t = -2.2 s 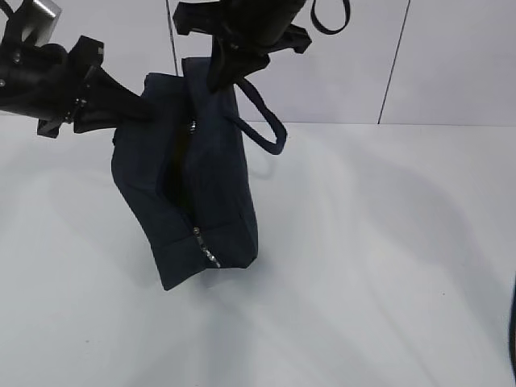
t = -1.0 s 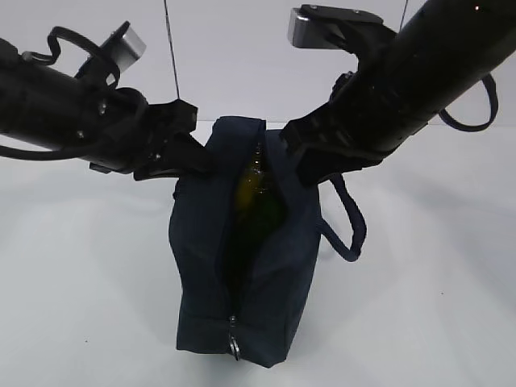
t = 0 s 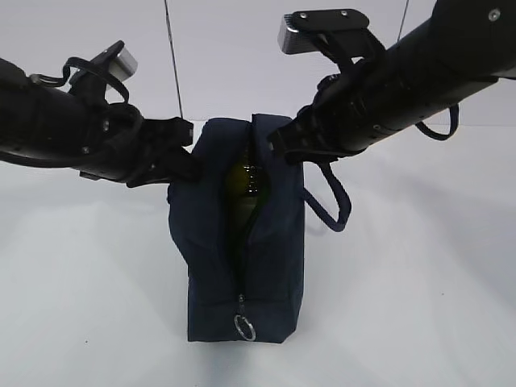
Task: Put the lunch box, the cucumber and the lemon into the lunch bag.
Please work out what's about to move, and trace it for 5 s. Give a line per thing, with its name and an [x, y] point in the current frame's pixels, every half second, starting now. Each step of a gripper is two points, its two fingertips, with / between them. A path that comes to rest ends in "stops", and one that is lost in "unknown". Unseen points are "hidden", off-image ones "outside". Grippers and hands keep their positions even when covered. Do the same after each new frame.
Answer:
robot's right gripper: [286, 156]/[288, 155] [286, 152]/[288, 151] [283, 161]/[309, 149] [287, 192]/[316, 183] [291, 279]/[318, 266] [281, 341]/[303, 322] [238, 377]/[260, 365] [225, 347]/[246, 335] [212, 330]/[235, 318] [223, 336]/[239, 328] [232, 331]/[233, 330]

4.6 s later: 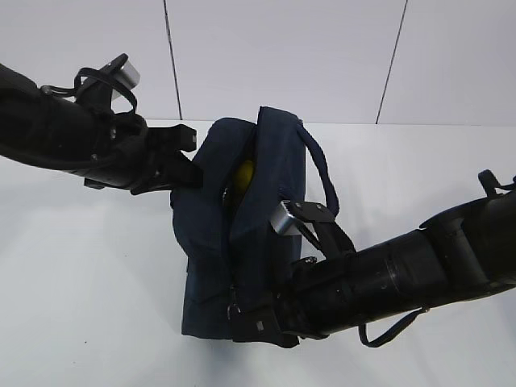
navy blue lunch bag: [240, 223] [240, 223] [240, 224] [240, 224] [245, 222] [251, 218] stops
robot's left gripper: [227, 184]/[227, 184] [227, 184]/[227, 184] [226, 184]/[227, 184] [226, 183]/[227, 183] [237, 177]/[238, 177] [255, 173]/[255, 172] [258, 174]/[258, 174] [258, 174]/[258, 174] [258, 175]/[258, 174] [258, 175]/[258, 174] [253, 174]/[254, 174]
robot's right gripper: [226, 334]/[237, 328] [231, 331]/[232, 331] [230, 349]/[231, 348] [218, 332]/[235, 325] [217, 323]/[241, 320] [233, 317]/[252, 315] [235, 317]/[251, 315] [224, 309]/[239, 307] [222, 320]/[236, 318] [228, 319]/[229, 319] [226, 321]/[227, 321]

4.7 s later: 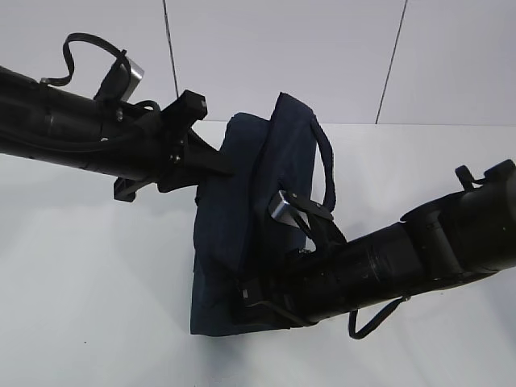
robot's left gripper: [258, 175]/[258, 174] [249, 175]/[250, 174] [247, 174]/[247, 174] [242, 176]/[243, 175] [240, 174]/[241, 174] [237, 175]/[237, 174] [232, 172]/[232, 171] stops
robot's right gripper: [228, 319]/[229, 319] [232, 328]/[233, 328] [233, 320]/[234, 320] [233, 319]/[235, 318] [241, 324]/[243, 323] [238, 302]/[239, 301] [248, 294]/[249, 293] [241, 275]/[242, 274] [235, 259]/[236, 258] [220, 218]/[221, 217] [221, 183]/[222, 182]

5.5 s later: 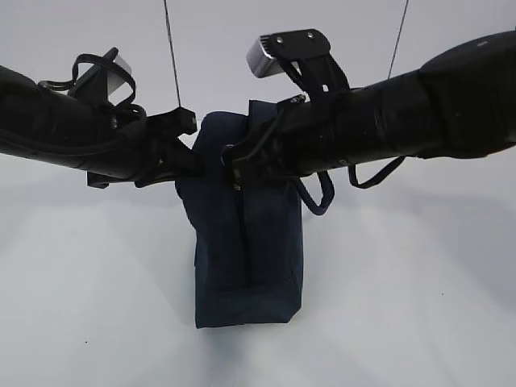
navy blue lunch bag: [244, 214] [245, 211] [244, 210] [242, 211] [236, 211] [232, 211] stops
robot's left gripper: [229, 173]/[229, 173] [227, 172]/[228, 172] [212, 163]/[241, 149] [176, 193]/[214, 190] [199, 240]/[230, 253] [210, 255]/[226, 266] [217, 260]/[218, 260] [217, 258]/[218, 259] [217, 258]/[217, 258] [215, 260]/[216, 260] [210, 266]/[210, 266]
robot's right gripper: [224, 162]/[225, 161] [219, 155]/[221, 154] [215, 157]/[216, 156] [211, 160]/[212, 159] [200, 150]/[201, 149] [196, 146]/[197, 145] [195, 141]/[196, 140] [216, 123]/[217, 123] [224, 104]/[226, 103] [232, 83]/[234, 83] [247, 85]/[248, 85]

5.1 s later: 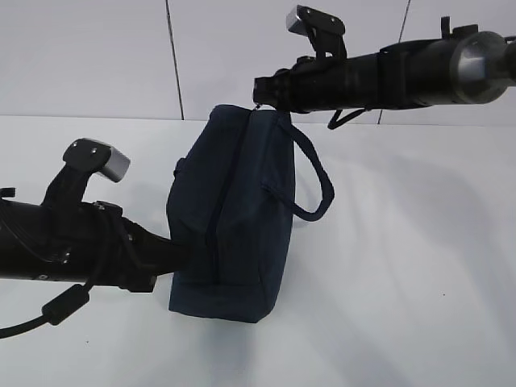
navy blue lunch bag: [232, 213] [233, 218] [233, 230] [228, 224] [218, 203] [198, 186] [189, 176] [186, 176] stops
robot's left gripper: [208, 265]/[208, 265] [205, 265]/[205, 265] [199, 265]/[199, 265] [196, 265]/[196, 265] [183, 217]/[183, 218] [142, 182]/[142, 183] [128, 170]/[143, 172] [97, 115]/[133, 116] [68, 70]/[108, 69] [63, 64]/[103, 61] [81, 78]/[120, 77]
robot's right gripper: [256, 94]/[257, 94] [256, 129]/[257, 129] [260, 164]/[261, 164] [255, 176]/[256, 176] [257, 137]/[263, 133] [269, 143]/[284, 135] [268, 119]/[287, 115] [281, 109]/[301, 105] [306, 46]/[331, 43] [319, 28]/[347, 25] [355, 84]/[384, 74]

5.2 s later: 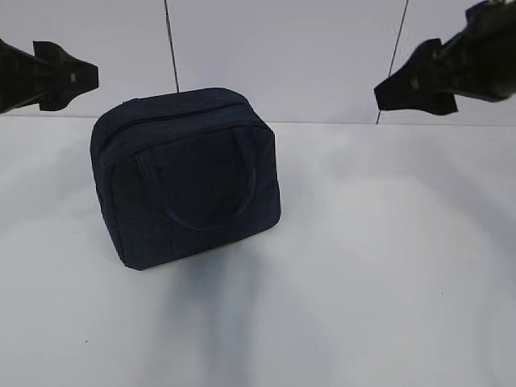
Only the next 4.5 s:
robot's left gripper: [83, 78]/[122, 77] [82, 88]/[121, 87] [82, 97]/[120, 96] [82, 97]/[120, 96] [82, 96]/[119, 95] [82, 96]/[119, 95] [83, 96]/[120, 95] [92, 95]/[128, 95] [39, 147]/[76, 162] outside
robot's right gripper: [377, 100]/[408, 88] [474, 192]/[509, 172] outside outside stops

